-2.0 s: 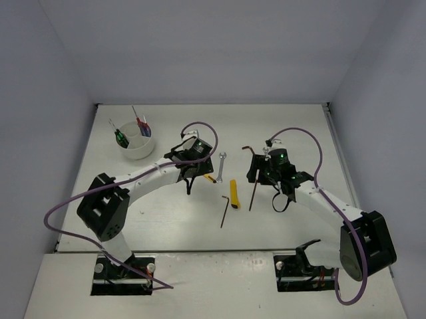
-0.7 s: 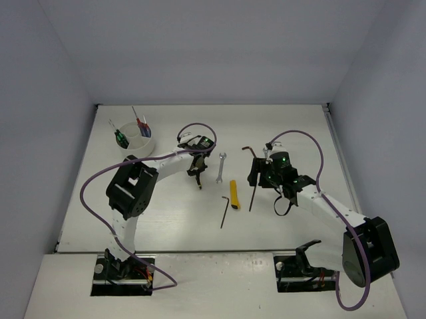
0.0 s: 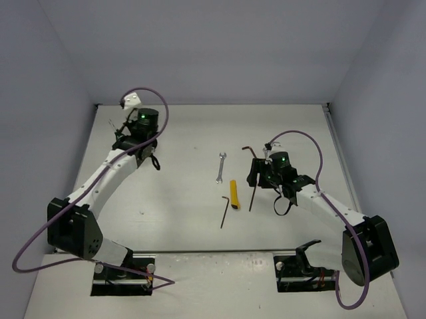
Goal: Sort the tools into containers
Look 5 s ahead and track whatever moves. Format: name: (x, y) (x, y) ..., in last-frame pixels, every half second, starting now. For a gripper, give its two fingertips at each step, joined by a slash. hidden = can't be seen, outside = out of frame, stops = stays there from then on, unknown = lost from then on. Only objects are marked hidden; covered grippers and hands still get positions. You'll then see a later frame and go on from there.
small yellow utility knife: hidden hidden (127, 111) (126, 114) hidden (130, 125) hidden (130, 125) stops
large yellow utility knife: (234, 194) (234, 194) (234, 194) (234, 194) (234, 194) (234, 194) (234, 194) (233, 193) (236, 191) (231, 182) (225, 173)
robot's left gripper: (142, 129)/(145, 128) (113, 109)/(116, 109) (127, 99)/(130, 99) (126, 104)/(128, 105) (124, 115)/(133, 115) (107, 93)/(128, 92) (148, 137)/(168, 134) (157, 164)/(177, 161) (165, 168)/(184, 166) (190, 168)/(208, 165) (209, 161)/(225, 158)
robot's right gripper: (248, 179)/(263, 179) (248, 181)/(262, 181) (246, 183)/(260, 183) (245, 183)/(259, 183) (245, 183)/(259, 183) (244, 181)/(258, 181) (233, 195)/(247, 193) (229, 193)/(241, 191) (233, 190)/(238, 190) (226, 182)/(231, 181) (222, 172)/(227, 170)

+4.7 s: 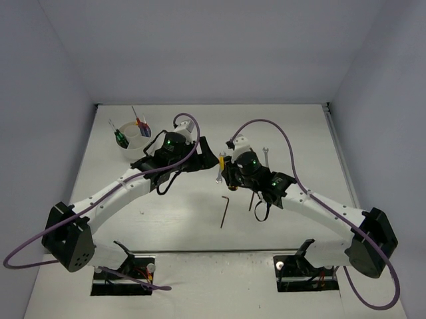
large yellow utility knife: (226, 173) (225, 172) (224, 172) (203, 164) (146, 129) (119, 110) (123, 113) (125, 120) (134, 122) stops
robot's left gripper: (201, 163)/(218, 160) (214, 162)/(228, 160) (220, 162)/(223, 161) (198, 152)/(201, 152) (120, 99)/(124, 99) (117, 102)/(121, 102) (121, 104)/(124, 104) (123, 112)/(126, 111) (120, 119)/(133, 118) (132, 105)/(152, 104) (171, 162)/(191, 163)
robot's right gripper: (223, 173)/(228, 171) (221, 173)/(226, 170) (221, 173)/(225, 171) (215, 175)/(231, 168) (216, 181)/(231, 173) (219, 186)/(233, 179) (219, 187)/(234, 180) (219, 186)/(234, 180) (219, 186)/(234, 180) (235, 172)/(250, 170) (252, 170)/(266, 172)

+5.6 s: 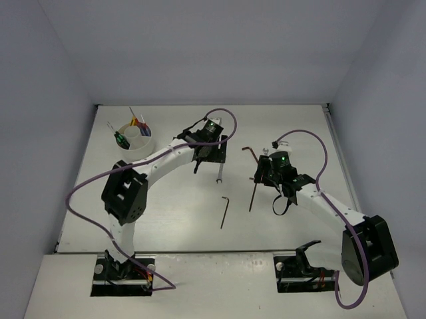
larger silver wrench: (221, 167) (221, 167) (220, 167) (195, 191) (187, 199) (186, 196) (180, 178) (157, 149) (141, 129) (142, 132) hidden
robot's left gripper: (202, 158)/(221, 160) (211, 165)/(225, 167) (216, 164)/(221, 164) (194, 184)/(197, 184) (185, 190)/(190, 192) (187, 191)/(190, 192) (182, 170)/(185, 171) (157, 140)/(160, 141) (141, 118)/(144, 119) (141, 122)/(144, 123) (140, 129)/(143, 129)

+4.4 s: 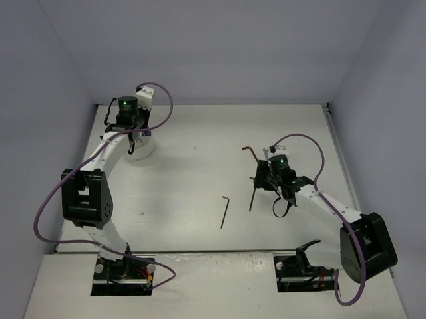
smaller silver wrench: (267, 161) (267, 161) (267, 161) (267, 161) (267, 161) (267, 161) (267, 161) (267, 161) (268, 161) (245, 165) (229, 168)
robot's left gripper: (141, 120)/(144, 121) (140, 127)/(143, 128) (139, 130)/(143, 131) (137, 131)/(150, 134) (141, 117)/(161, 118) (136, 158)/(156, 158) (134, 158)/(155, 158) (134, 158)/(155, 158) (161, 162)/(180, 162) (190, 154)/(206, 152) (206, 154)/(222, 153)
robot's right gripper: (255, 181)/(267, 182) (255, 181)/(267, 182) (255, 181)/(267, 182) (260, 178)/(272, 180) (273, 152)/(281, 155) (267, 157)/(275, 158) (263, 160)/(270, 160) (266, 160)/(269, 160) (269, 162)/(271, 162) (245, 160)/(248, 159) (225, 163)/(228, 163)

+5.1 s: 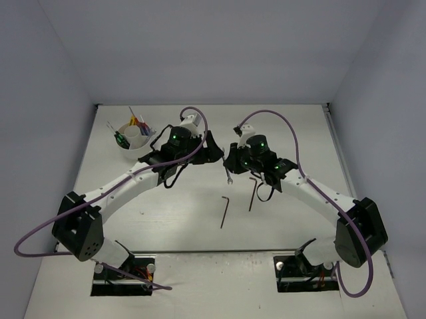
smaller silver wrench: (226, 168) (223, 168) (209, 163) (184, 151) (160, 138) (146, 132) hidden hidden (146, 136) stops
small brown hex key: (225, 211) (225, 211) (225, 211) (225, 211) (225, 211) (225, 211) (225, 211) (225, 211) (225, 211) (220, 204) (199, 177)
robot's left gripper: (208, 154)/(223, 153) (216, 154)/(224, 153) (217, 155)/(219, 155) (156, 120)/(159, 121) (144, 121)/(146, 121) (142, 119)/(146, 120) (136, 119)/(153, 123) (194, 156)/(212, 159) (218, 198)/(230, 201) (224, 206)/(231, 208) (222, 200)/(224, 200)
robot's right gripper: (224, 163)/(226, 163) (220, 163)/(222, 162) (216, 164)/(223, 162) (223, 165)/(235, 161) (236, 163)/(249, 161) (237, 164)/(249, 162) (243, 165)/(256, 164) (252, 167)/(266, 168) (258, 174)/(272, 175) (261, 177)/(275, 178) (261, 178)/(275, 179)

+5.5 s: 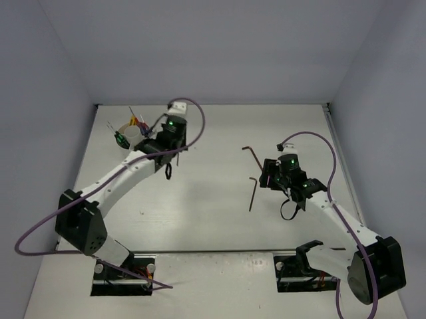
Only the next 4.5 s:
small brown hex key: (178, 150) hidden hidden hidden hidden hidden (132, 129) hidden (132, 129) (132, 129)
medium brown hex key: (253, 193) (253, 193) (253, 193) (253, 193) (253, 193) (253, 193) (247, 193) (224, 189) (211, 182) (207, 183)
robot's left gripper: (178, 140)/(181, 140) (134, 114)/(137, 114) (127, 108)/(129, 107) (129, 121)/(136, 120) (112, 108)/(132, 105) (126, 138)/(146, 136) (134, 156)/(153, 154) (168, 165)/(184, 163) (185, 167)/(200, 165) (197, 167)/(205, 166)
robot's right gripper: (261, 179)/(274, 180) (259, 180)/(272, 181) (257, 180)/(270, 180) (257, 180)/(270, 181) (256, 181)/(266, 183) (250, 192)/(257, 193) (249, 194)/(250, 194) (222, 189)/(223, 188) (209, 181)/(210, 180) (207, 183)/(208, 183)

